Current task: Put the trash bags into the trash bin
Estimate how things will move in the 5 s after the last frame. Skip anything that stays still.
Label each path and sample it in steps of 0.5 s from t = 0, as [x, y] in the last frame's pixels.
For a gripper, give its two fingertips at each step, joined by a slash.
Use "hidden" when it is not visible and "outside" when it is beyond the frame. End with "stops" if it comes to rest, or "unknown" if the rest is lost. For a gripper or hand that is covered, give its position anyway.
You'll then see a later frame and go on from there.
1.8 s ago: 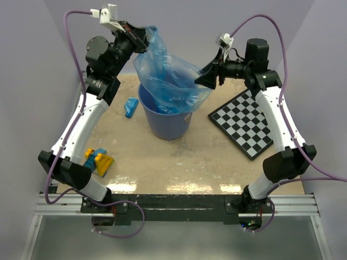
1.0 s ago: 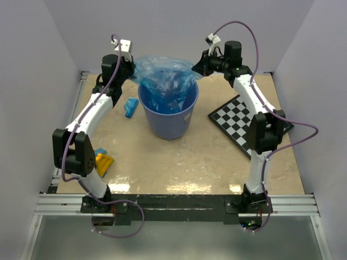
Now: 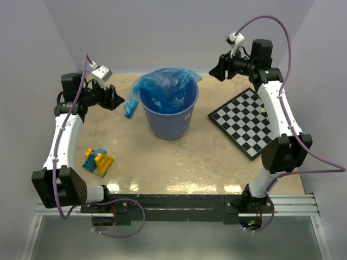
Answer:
unfolded blue trash bag: [165, 89] [165, 90] [164, 90] [164, 91] [164, 93] [165, 102] [164, 105] [167, 106] [168, 106] [169, 106] [166, 99]
robot's left gripper: [116, 94]/[125, 99] [137, 78]/[142, 86] [144, 81]/[144, 81] [146, 83]/[146, 83] [144, 87]/[144, 87] [144, 117]/[144, 117] [145, 116]/[149, 124] [130, 116]/[137, 129] [124, 103]/[134, 113] [142, 112]/[142, 112] [132, 97]/[132, 97]
robot's right gripper: [209, 73]/[215, 68] [182, 75]/[187, 67] [184, 72]/[184, 72] [183, 74]/[184, 73] [182, 76]/[182, 76] [190, 111]/[190, 111] [195, 126]/[195, 126] [203, 112]/[208, 100] [190, 103]/[197, 91] [193, 93]/[194, 92] [193, 76]/[193, 76]

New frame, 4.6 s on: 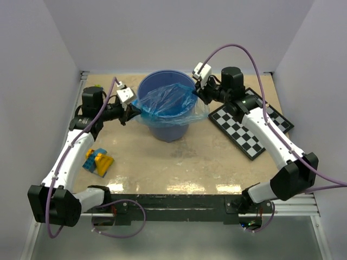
unfolded blue trash bag: [170, 106] [165, 97] [164, 92] [166, 93] [168, 95] [168, 97] [169, 97] [171, 97] stops
robot's left gripper: [141, 111]/[141, 111] [131, 91]/[131, 91] [134, 79]/[134, 79] [143, 91]/[143, 91] [148, 100]/[148, 100] [129, 99]/[135, 102] [139, 114]/[147, 129] [154, 120]/[154, 120] [152, 126]/[152, 126] [141, 128]/[146, 141] [136, 129]/[143, 141]
robot's right gripper: [193, 91]/[193, 91] [190, 73]/[190, 73] [190, 70]/[190, 70] [191, 84]/[191, 84] [192, 92]/[192, 92] [208, 95]/[213, 89] [201, 112]/[203, 103] [198, 112]/[198, 112] [204, 121]/[205, 120] [201, 84]/[204, 74] [170, 111]/[170, 108]

